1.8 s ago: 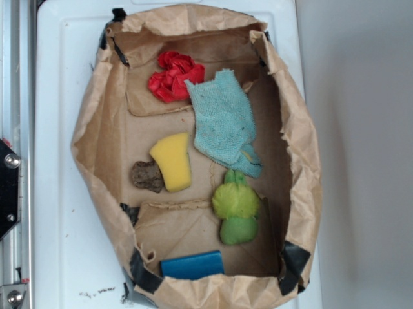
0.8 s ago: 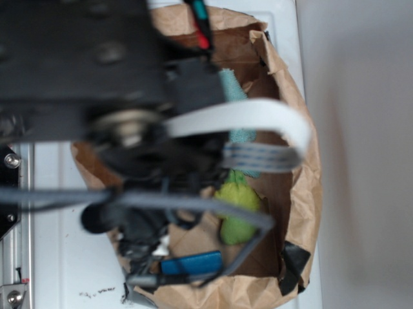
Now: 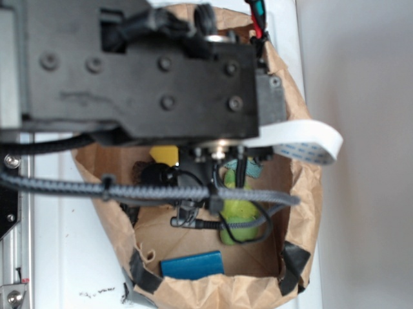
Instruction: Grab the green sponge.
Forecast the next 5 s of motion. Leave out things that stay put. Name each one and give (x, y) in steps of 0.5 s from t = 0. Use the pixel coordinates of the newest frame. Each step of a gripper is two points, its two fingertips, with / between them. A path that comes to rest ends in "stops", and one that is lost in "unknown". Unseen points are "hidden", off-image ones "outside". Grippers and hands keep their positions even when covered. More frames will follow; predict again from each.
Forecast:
robot's right gripper: (257, 116)/(246, 189) (253, 134)/(226, 200) (257, 157)/(210, 209) (273, 147)/(228, 196) (269, 153)/(227, 200) (251, 157)/(215, 210) (270, 151)/(243, 209) (248, 159)/(229, 218) (231, 151)/(212, 214) (243, 146)/(226, 208) (260, 139)/(250, 201)

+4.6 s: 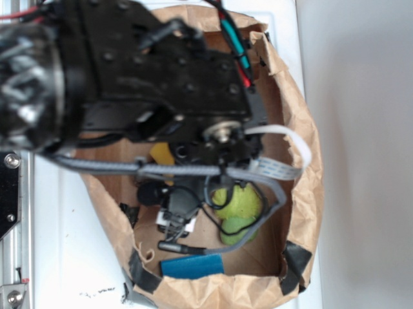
robot's right gripper: (247, 146)/(231, 208) (261, 139)/(251, 200) (245, 139)/(233, 197) (248, 136)/(233, 194) (248, 140)/(233, 198) (248, 139)/(231, 196) (250, 139)/(234, 196) (246, 144)/(229, 198) (241, 149)/(222, 202) (232, 160)/(213, 211) (230, 171)/(217, 206)

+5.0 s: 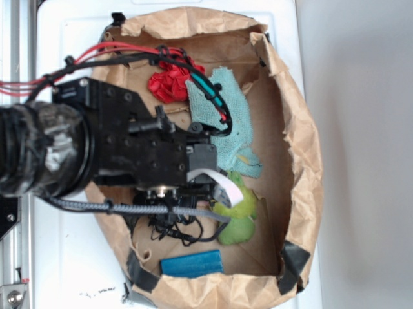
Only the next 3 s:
robot's right gripper: (230, 171)/(217, 206) (229, 176)/(219, 202) (227, 178)/(219, 199) (235, 167)/(229, 185) (247, 145)/(243, 164) (254, 131)/(253, 151) (257, 128)/(257, 151)

